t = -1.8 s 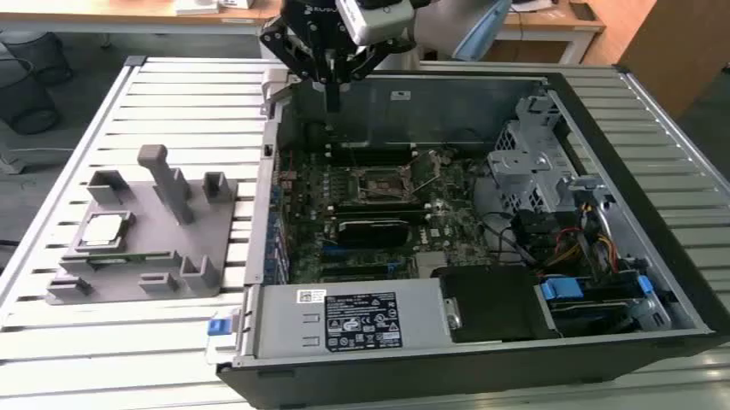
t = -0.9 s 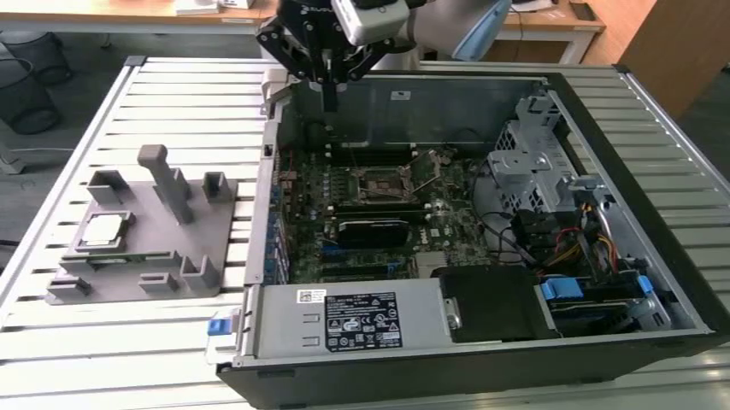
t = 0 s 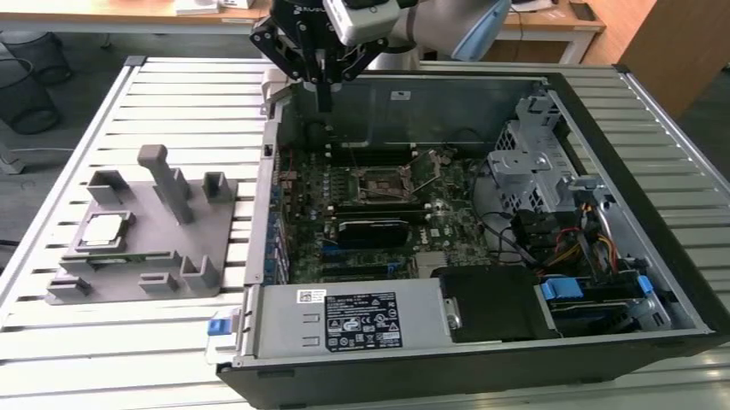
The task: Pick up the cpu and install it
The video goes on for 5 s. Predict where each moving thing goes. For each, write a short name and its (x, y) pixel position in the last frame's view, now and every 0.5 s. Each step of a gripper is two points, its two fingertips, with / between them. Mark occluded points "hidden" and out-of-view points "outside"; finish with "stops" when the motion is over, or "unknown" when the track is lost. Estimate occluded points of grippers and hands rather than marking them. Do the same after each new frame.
gripper: (327, 115)/(326, 115) (325, 115)/(325, 115) (324, 115)/(323, 115) (322, 115)/(322, 115) (320, 115)/(320, 115) (319, 115)/(318, 115) (317, 115)/(317, 115) (316, 115)/(315, 115) stops

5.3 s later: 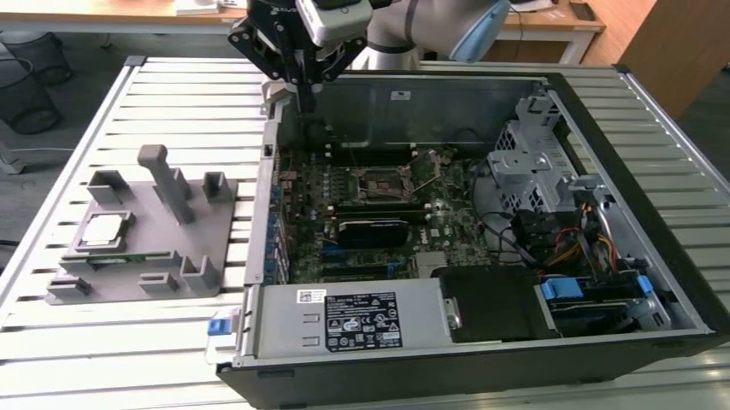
gripper: (309, 116)/(309, 116) (308, 116)/(307, 116) (306, 116)/(306, 116) (305, 116)/(304, 116) (303, 116)/(302, 116) (301, 116)/(300, 116) (299, 116)/(299, 116) (297, 117)/(297, 117) stops

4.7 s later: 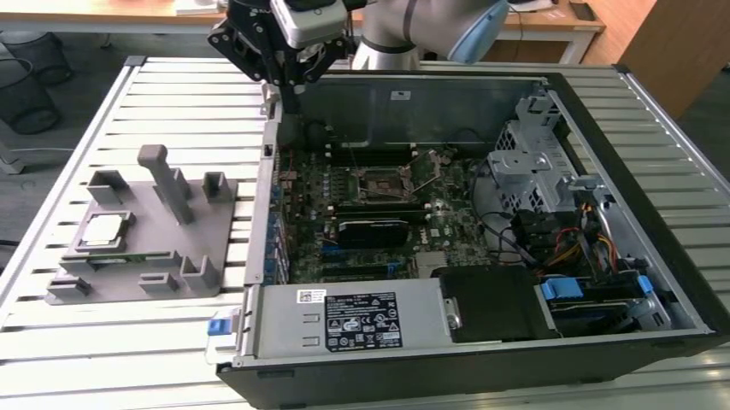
gripper: (293, 117)/(293, 117) (291, 117)/(291, 117) (290, 117)/(289, 117) (288, 117)/(287, 117) (286, 117)/(286, 117) (284, 118)/(284, 118) (283, 118)/(282, 118) (281, 118)/(280, 118) stops

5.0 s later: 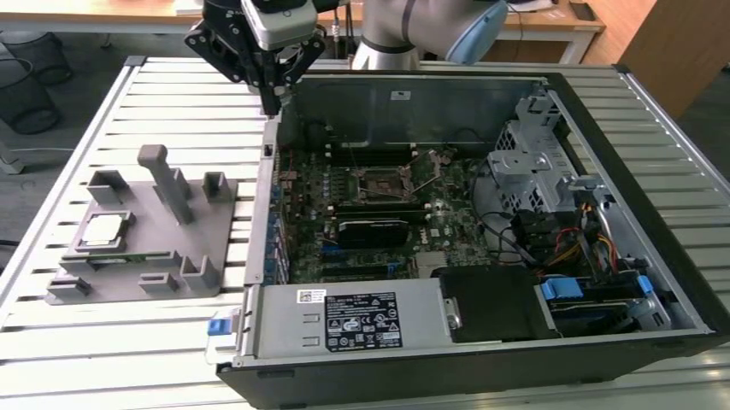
gripper: (275, 118)/(274, 118) (273, 118)/(273, 118) (272, 119)/(271, 119) (271, 119)/(270, 119) (270, 119)/(269, 119) (269, 119)/(268, 119) (268, 119)/(267, 119) (266, 120)/(265, 120) (264, 120)/(263, 120) stops

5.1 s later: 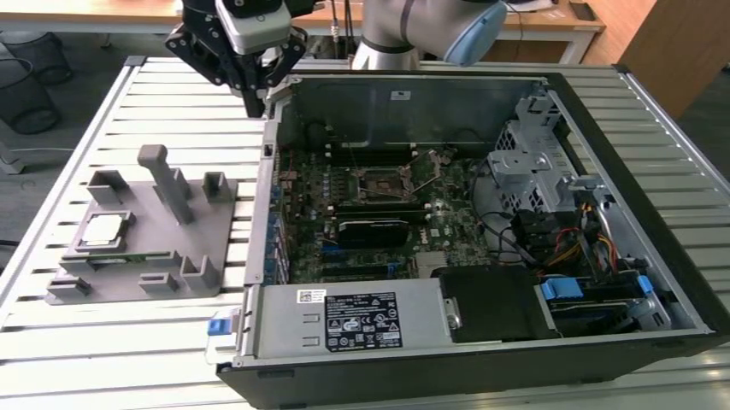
gripper: (259, 121)/(259, 121) (257, 121)/(256, 121) (252, 122)/(252, 122) (246, 122)/(246, 122) (241, 123)/(240, 123) (236, 123)/(235, 123) (232, 123)/(231, 123) (227, 124)/(227, 124) (222, 124)/(222, 124) (218, 124)/(217, 124) (214, 125)/(213, 125)

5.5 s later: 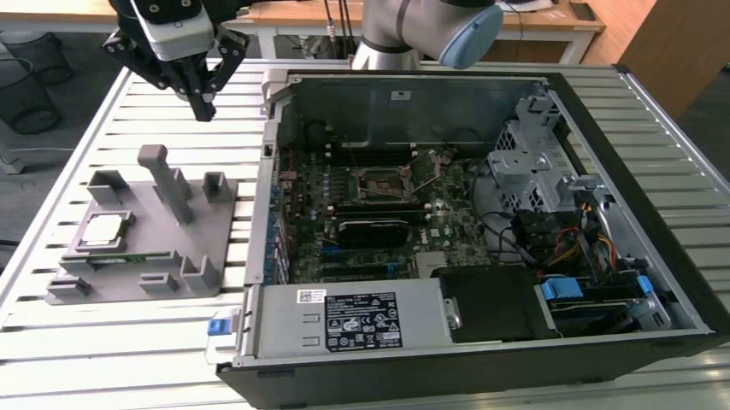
gripper: (210, 125)/(210, 125) (206, 125)/(206, 125) (202, 126)/(201, 126) (197, 126)/(196, 126) (192, 126)/(192, 126) (188, 127)/(187, 127) (183, 127)/(183, 127) (178, 127)/(177, 127) (172, 128)/(171, 128) (165, 128)/(164, 128) (157, 129)/(157, 129)

